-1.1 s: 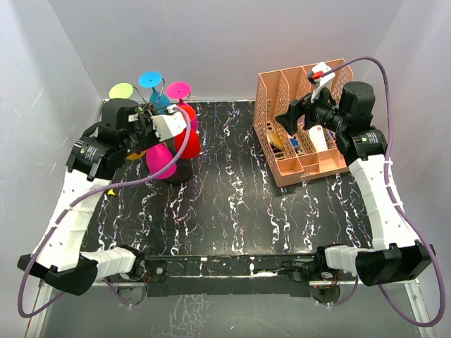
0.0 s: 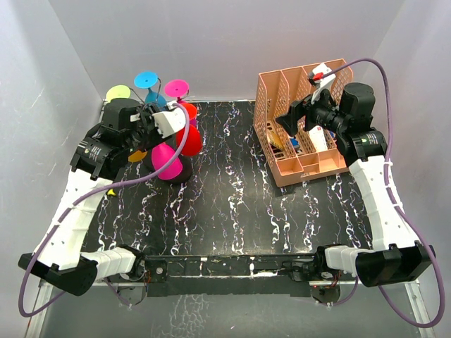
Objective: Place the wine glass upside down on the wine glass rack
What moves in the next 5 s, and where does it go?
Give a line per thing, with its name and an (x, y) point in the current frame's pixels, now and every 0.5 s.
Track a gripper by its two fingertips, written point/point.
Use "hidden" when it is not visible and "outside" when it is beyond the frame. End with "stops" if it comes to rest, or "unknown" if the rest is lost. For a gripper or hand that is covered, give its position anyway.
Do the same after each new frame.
robot's left gripper: (150, 122)/(157, 133) (150, 120)/(158, 131) (149, 117)/(158, 129) (151, 118)/(160, 129) (151, 118)/(161, 128) (150, 115)/(161, 124) (156, 117)/(168, 127) (157, 115)/(179, 133) (105, 102)/(139, 106) (91, 107)/(126, 106) (82, 120)/(118, 118)
robot's right gripper: (277, 117)/(297, 103) (277, 117)/(297, 103) (277, 118)/(298, 103) (277, 118)/(297, 103) (277, 118)/(297, 104) (277, 118)/(297, 104) (278, 118)/(298, 104) (278, 118)/(298, 104) (298, 108)/(325, 94) (343, 90)/(378, 87) (341, 101)/(377, 94)

